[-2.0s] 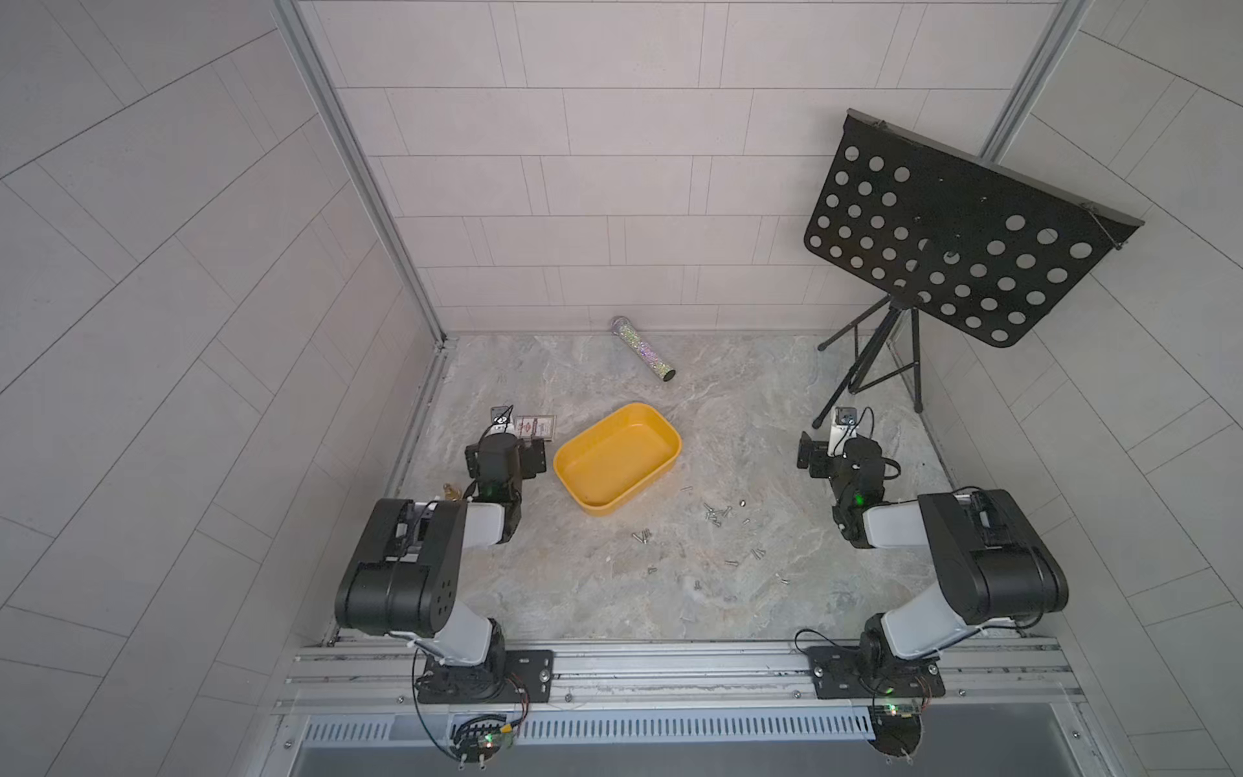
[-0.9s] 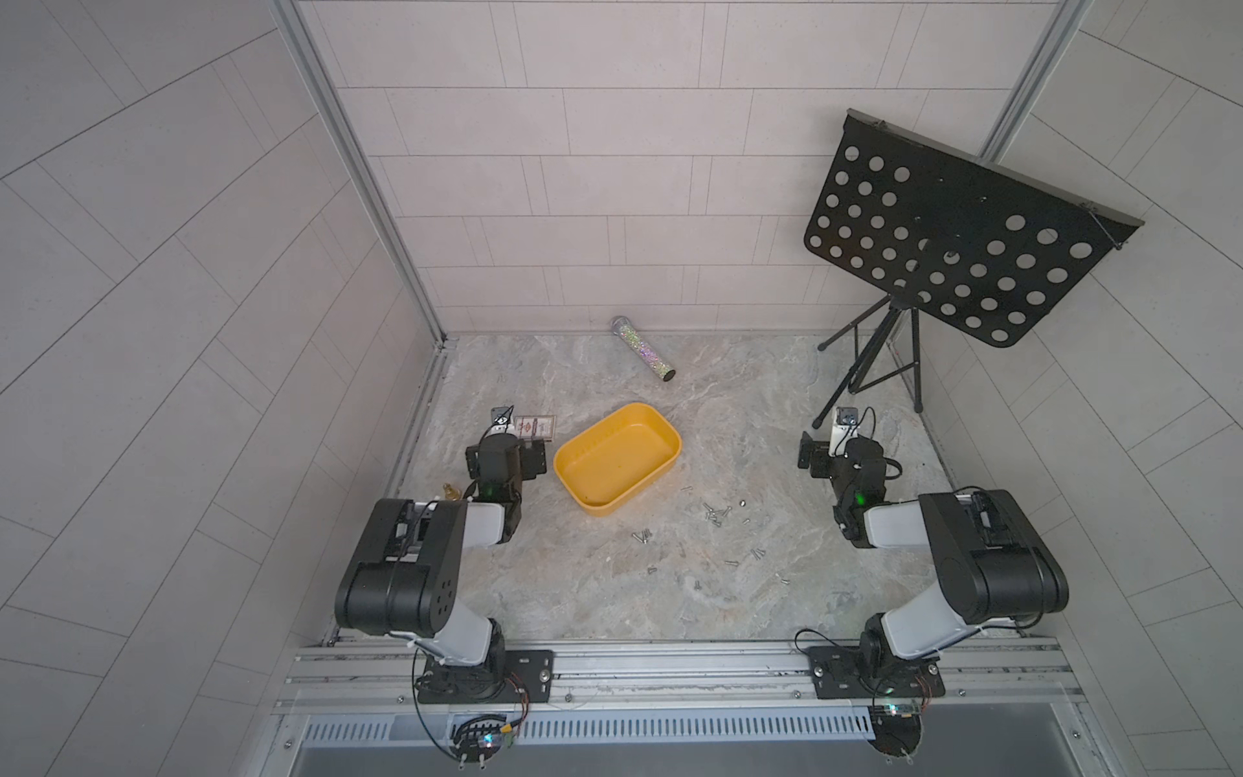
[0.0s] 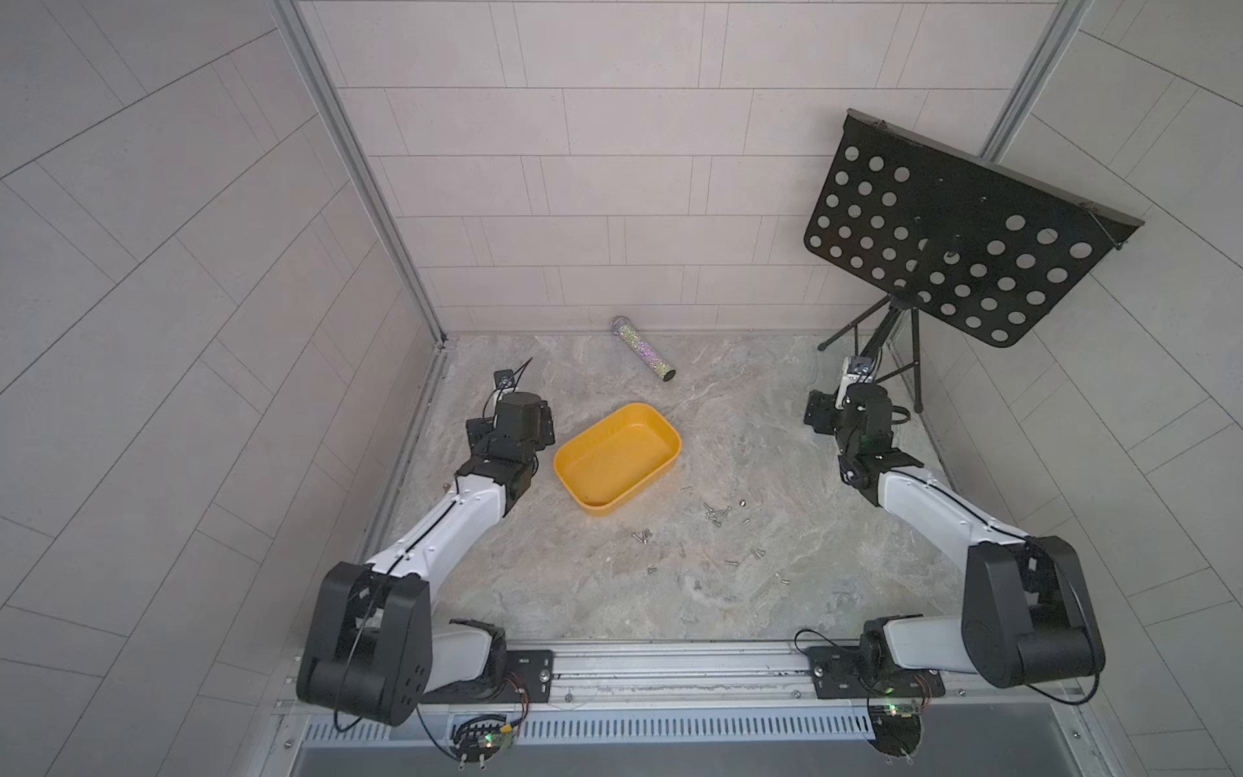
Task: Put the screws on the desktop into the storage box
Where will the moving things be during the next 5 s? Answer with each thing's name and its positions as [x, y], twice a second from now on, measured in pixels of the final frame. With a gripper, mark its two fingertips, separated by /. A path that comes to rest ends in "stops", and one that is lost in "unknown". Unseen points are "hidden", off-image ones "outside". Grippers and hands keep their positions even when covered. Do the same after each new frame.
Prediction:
left gripper: [484, 439]/[546, 431] [497, 462]/[544, 458] [514, 490]/[558, 481] [534, 500]/[573, 491] [545, 496]/[580, 487] [557, 486]/[574, 483] [566, 469]/[580, 468] [567, 464]/[585, 462] [550, 455]/[583, 453] [528, 453]/[563, 451] [521, 466]/[556, 464]
right gripper: [808, 418]/[855, 425] [810, 433]/[855, 441] [779, 450]/[819, 452] [766, 459]/[803, 459] [764, 463]/[801, 461] [766, 466]/[802, 464] [768, 476]/[802, 473] [767, 482]/[800, 478] [770, 497]/[798, 497] [766, 500]/[791, 502] [752, 497]/[774, 498]

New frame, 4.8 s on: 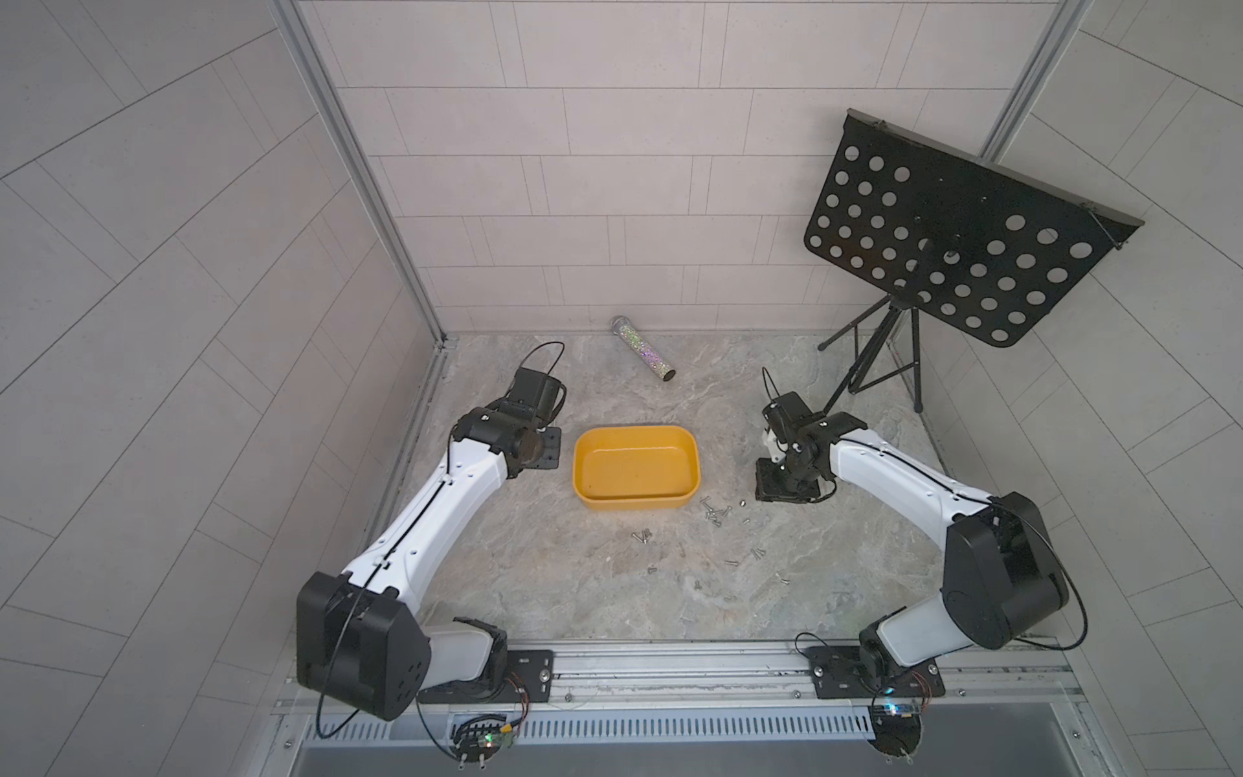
small silver screw: [742, 503] [742, 503] [742, 503] [742, 503] [742, 502] [743, 499] hidden hidden hidden [620, 472] [620, 474]
right gripper: [757, 497]/[781, 499] [745, 497]/[765, 496] [739, 500]/[755, 497] [738, 503]/[750, 500] [740, 502]/[747, 500] [741, 499]/[747, 497] [728, 472]/[734, 470] [677, 462]/[683, 460] [627, 465]/[633, 463] [615, 469]/[628, 465] [676, 459]/[691, 457]

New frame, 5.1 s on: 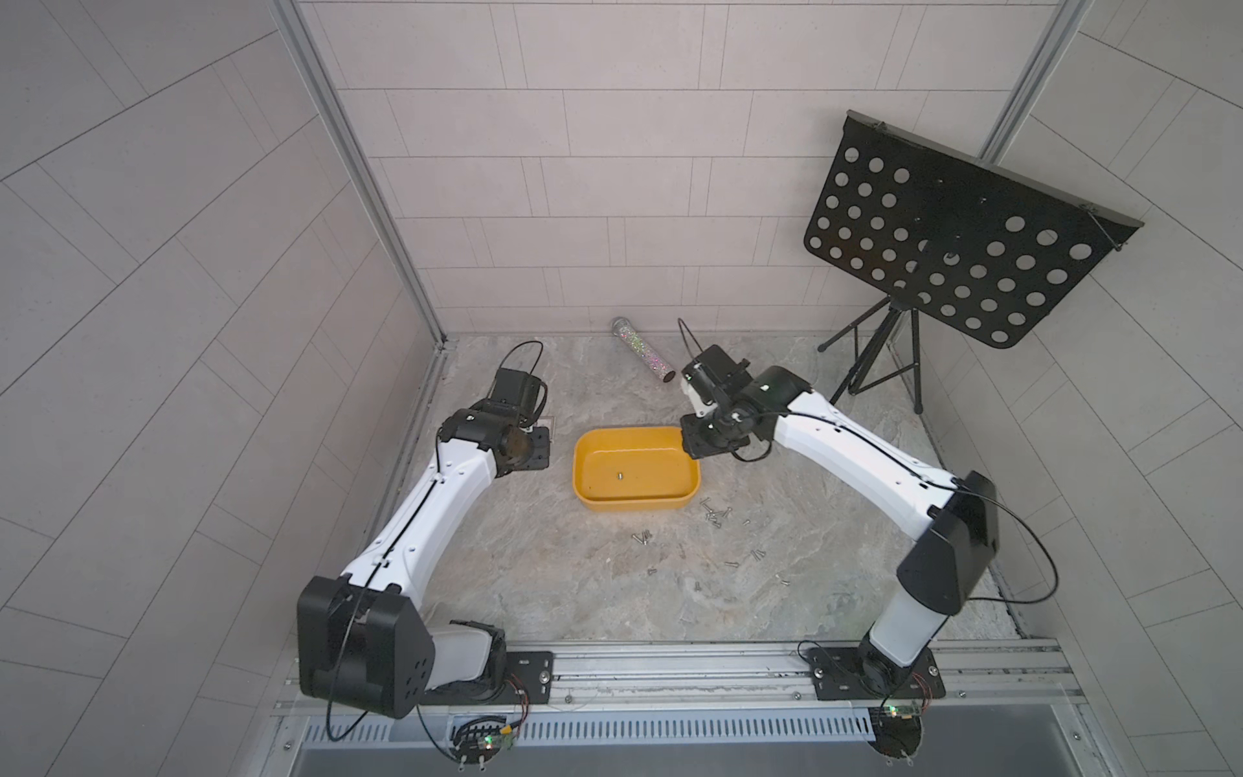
right gripper: [691, 456]/[707, 455] [740, 492]/[755, 490] [762, 519]/[778, 517] [745, 526]/[761, 524] [734, 523]/[750, 521] [735, 523]/[746, 521] [735, 519]/[743, 517] [734, 508]/[747, 504] [729, 511]/[743, 507] stops

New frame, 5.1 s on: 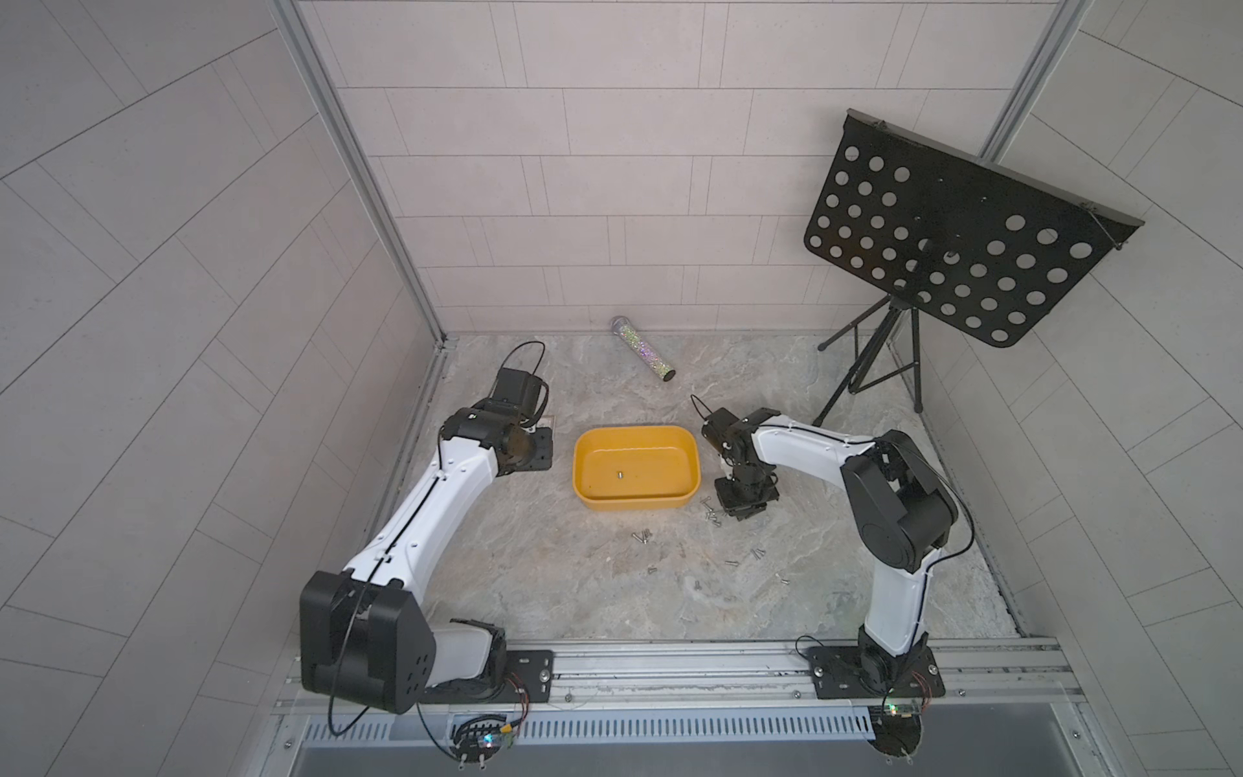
left gripper: [515, 466]/[550, 464] [515, 466]/[550, 464] [515, 466]/[550, 464] [515, 466]/[550, 464] [515, 466]/[550, 464] [526, 483]/[561, 483] [554, 525]/[589, 530] [604, 556]/[633, 565] [633, 563]/[656, 573] [641, 567]/[660, 577] [647, 569]/[655, 573]
right gripper: [730, 515]/[736, 513] [732, 513]/[738, 511] [719, 464]/[724, 462] [651, 464]/[657, 462] [628, 467]/[638, 463] [661, 471]/[677, 465] [746, 472]/[762, 468] [769, 478]/[785, 476] stops

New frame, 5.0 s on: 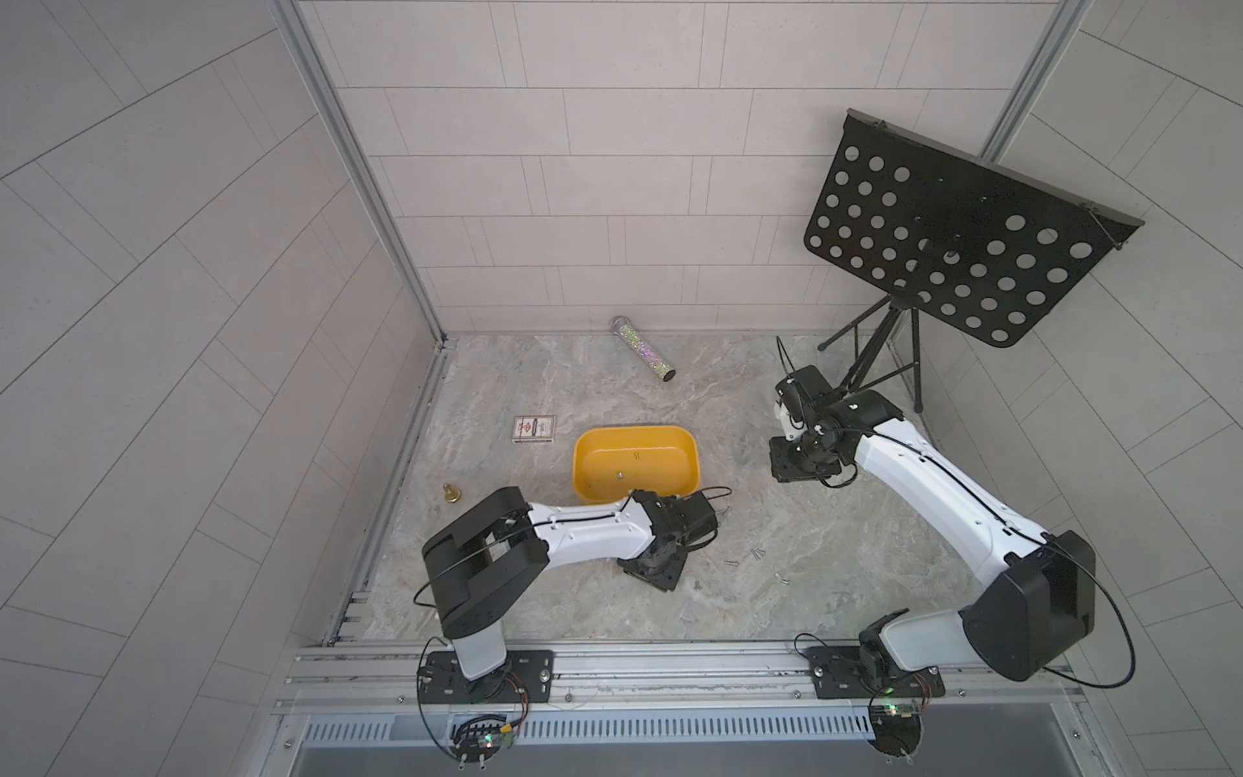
left gripper: [647, 569]/[655, 573] [645, 568]/[653, 572] [644, 568]/[651, 571] [636, 544]/[644, 548] [625, 506]/[633, 509] [614, 468]/[621, 470] [608, 468]/[624, 472] [597, 467]/[619, 472] [566, 465]/[589, 470] [552, 485]/[575, 486] [552, 489]/[575, 491]
right gripper: [775, 480]/[790, 478] [775, 480]/[790, 478] [775, 480]/[790, 478] [774, 480]/[790, 478] [773, 481]/[788, 479] [771, 482]/[787, 480] [768, 483]/[783, 481] [764, 491]/[780, 490] [759, 527]/[775, 525] [759, 549]/[775, 547] [769, 564]/[785, 564]

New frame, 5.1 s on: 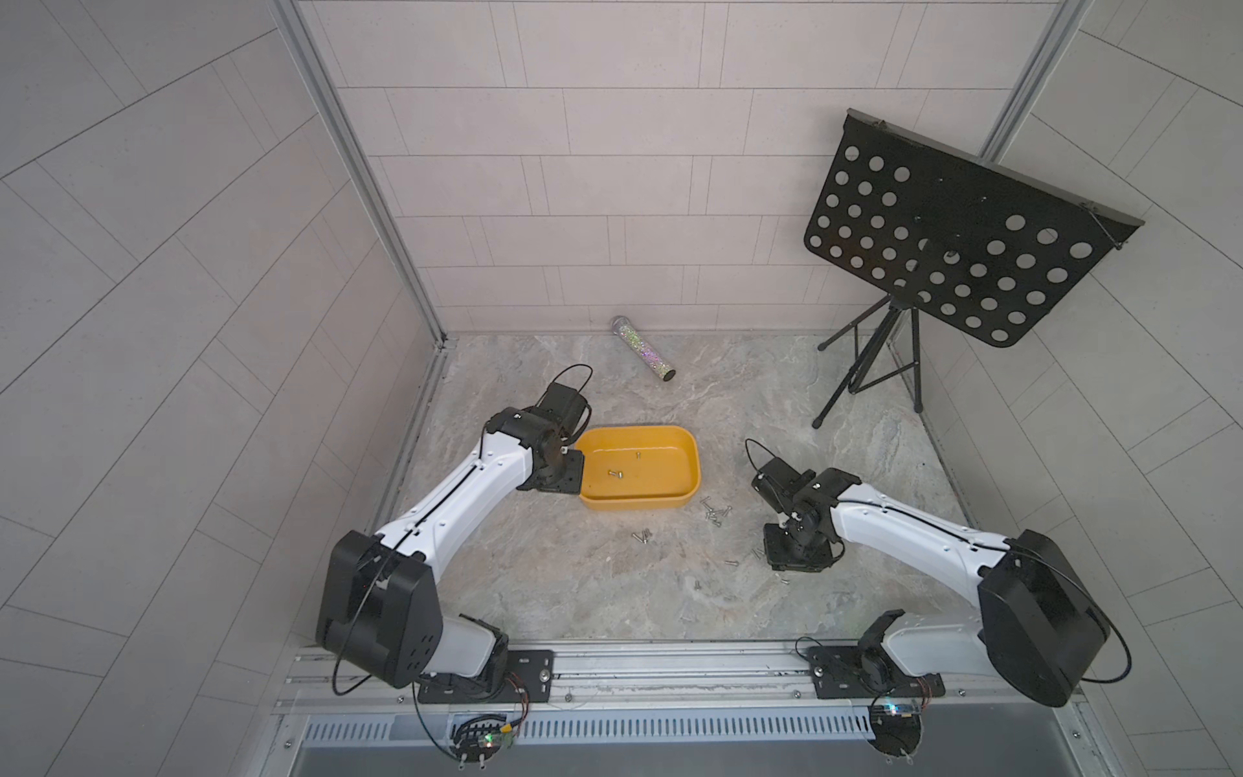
small silver screw: [783, 579] [783, 579] hidden hidden hidden hidden hidden hidden [652, 482] [641, 490] [641, 490]
left gripper: [552, 490]/[575, 491] [552, 491]/[575, 493] [552, 491]/[575, 493] [552, 491]/[575, 493] [552, 491]/[575, 493] [548, 491]/[572, 492] [541, 489]/[564, 489] [537, 488]/[560, 487] [534, 489]/[557, 487] [541, 501]/[564, 500] [573, 538]/[596, 540]
right gripper: [771, 567]/[787, 567] [775, 574]/[789, 576] [777, 577]/[789, 579] [778, 578]/[786, 580] [776, 572]/[781, 574] [752, 535]/[757, 537] [705, 486]/[713, 488] [671, 477]/[682, 478] [649, 467]/[665, 467] [685, 458]/[701, 458] [742, 474]/[757, 474]

